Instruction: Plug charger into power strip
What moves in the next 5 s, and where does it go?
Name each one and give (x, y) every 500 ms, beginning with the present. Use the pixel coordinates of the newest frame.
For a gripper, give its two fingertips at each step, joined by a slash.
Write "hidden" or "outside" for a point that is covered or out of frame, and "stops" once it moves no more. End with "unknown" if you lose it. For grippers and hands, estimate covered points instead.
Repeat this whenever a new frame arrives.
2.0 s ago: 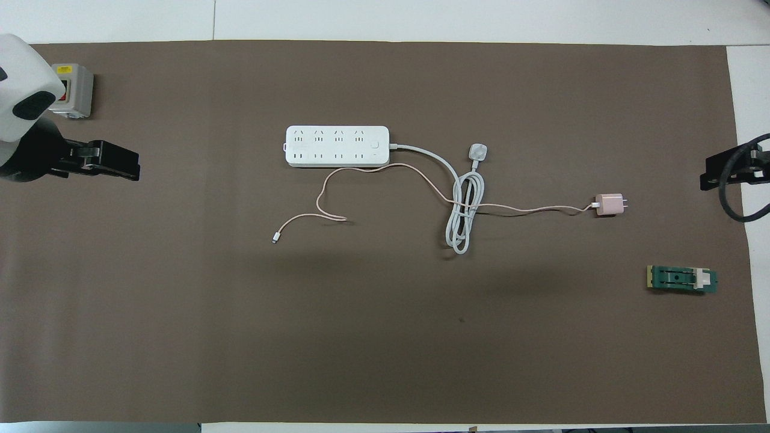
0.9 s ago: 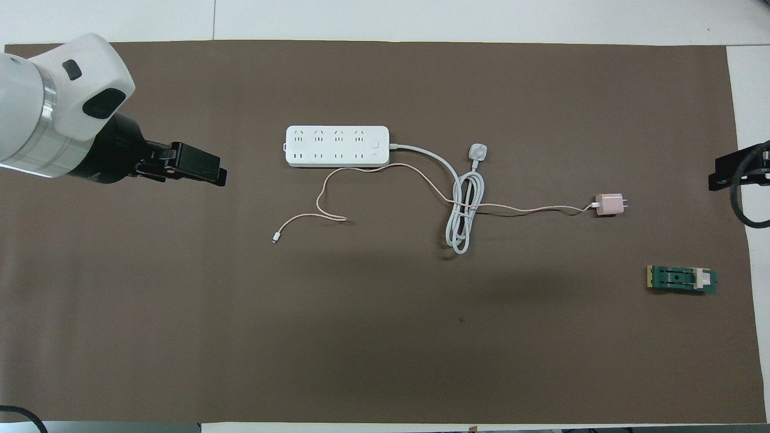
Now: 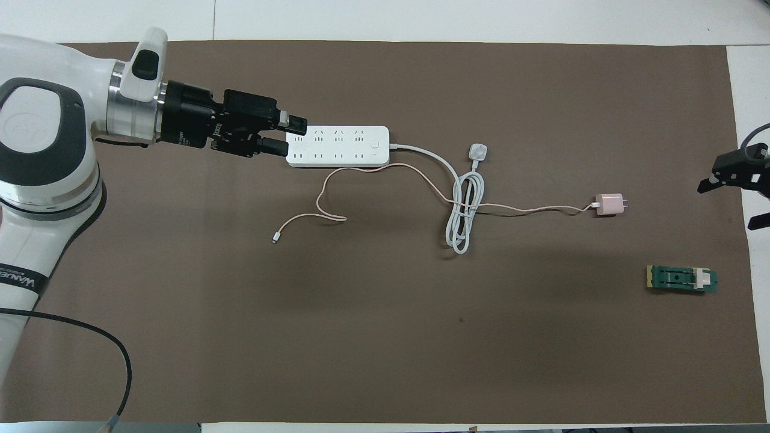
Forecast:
pink charger with cable: (610, 204) (610, 204) (610, 204) (610, 204) (610, 204) (608, 201) (604, 194) (584, 185) (533, 157) (475, 149) (406, 152)
robot's left gripper: (305, 129)/(290, 150) (305, 165)/(307, 178) (313, 152)/(318, 169) (339, 132)/(343, 151) stops
robot's right gripper: (744, 220)/(699, 184) (680, 221)/(660, 177) (644, 225)/(634, 183) (630, 220)/(623, 179) (618, 217)/(613, 177) (611, 212)/(608, 179) (609, 204)/(607, 184) (592, 197)/(589, 177) (534, 169)/(530, 146) (459, 159)/(457, 134) (399, 166)/(398, 141)

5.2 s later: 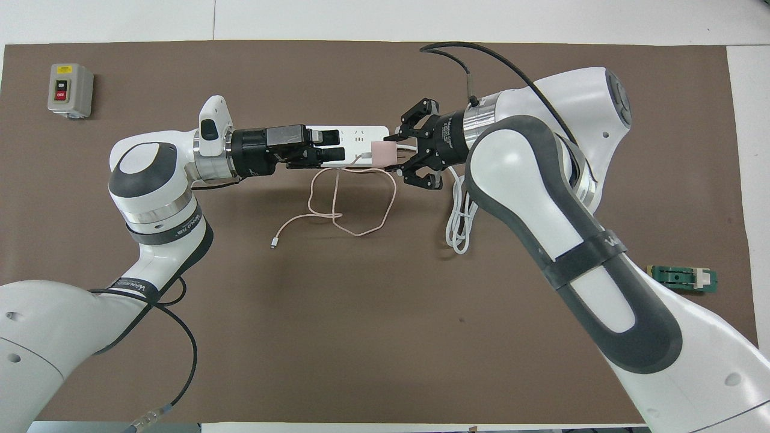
pink charger with cable: (384, 153) (358, 149) (350, 148) (349, 147) (350, 147) (302, 128) (242, 124) (192, 140) (169, 158) (165, 151) (174, 134)
robot's left gripper: (337, 135)/(342, 151) (340, 140)/(344, 153) (342, 141)/(346, 154) (352, 144)/(353, 149) (352, 143)/(353, 146) (292, 124)/(290, 128) (220, 119)/(213, 128) (187, 152)/(172, 159) (175, 157)/(159, 165) (175, 158)/(159, 170) (178, 135)/(166, 151)
robot's right gripper: (384, 168)/(383, 142) (363, 161)/(363, 135) (358, 162)/(358, 136) (358, 160)/(358, 134) (359, 161)/(359, 131) (400, 150)/(402, 97) (489, 154)/(481, 99) (594, 174)/(565, 125) (665, 174)/(615, 149) (729, 178)/(667, 173) outside/(702, 206)

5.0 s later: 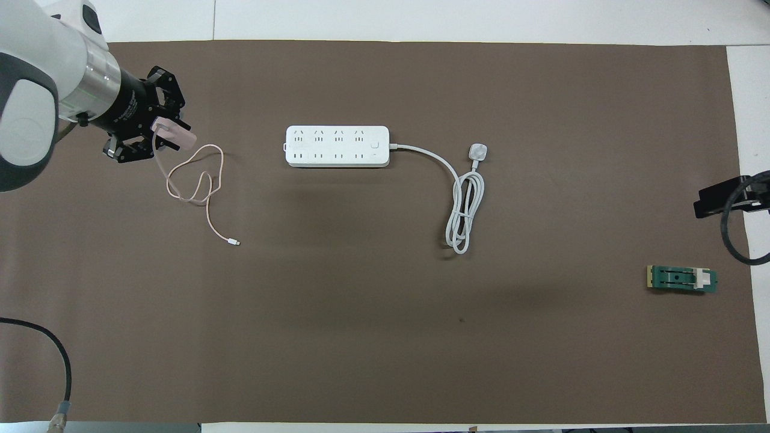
pink charger with cable: (174, 132) (201, 127) (250, 141) (283, 152) (288, 152) (292, 152) stops
robot's left gripper: (180, 131)/(169, 148) (210, 120)/(206, 138) (278, 141)/(278, 157) (284, 150)/(284, 165) (287, 150)/(287, 164) (293, 141)/(293, 155) stops
robot's right gripper: outside/(702, 207) outside/(704, 206) outside/(719, 194) outside/(714, 193) outside/(711, 200) stops

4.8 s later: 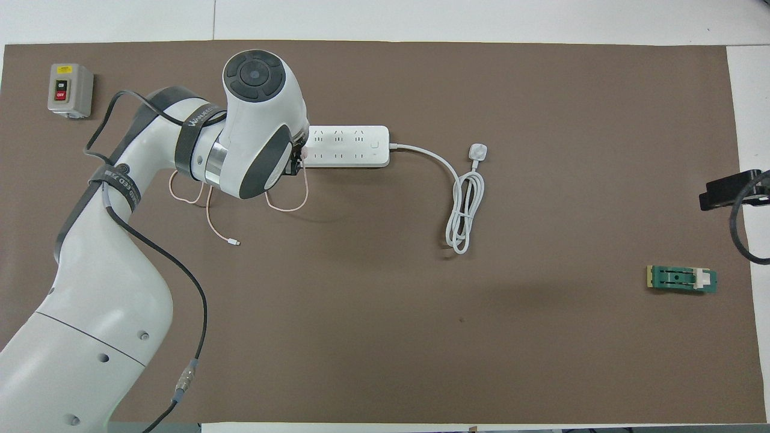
robot's left gripper: (296, 143)/(296, 157) (295, 144)/(295, 159) (297, 147)/(296, 161) (297, 147)/(296, 161) (277, 121)/(276, 161) (186, 79)/(181, 133) (110, 108)/(61, 150) (6, 161)/outside (28, 165)/outside (34, 162)/outside (30, 156)/outside

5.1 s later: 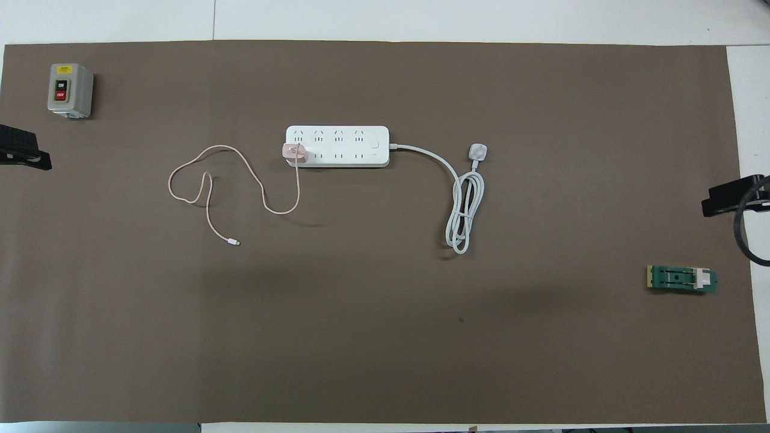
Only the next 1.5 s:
robot's left gripper: (39, 160)/outside (77, 189)/(10, 201) (93, 184)/(28, 193) (93, 175)/(27, 177)

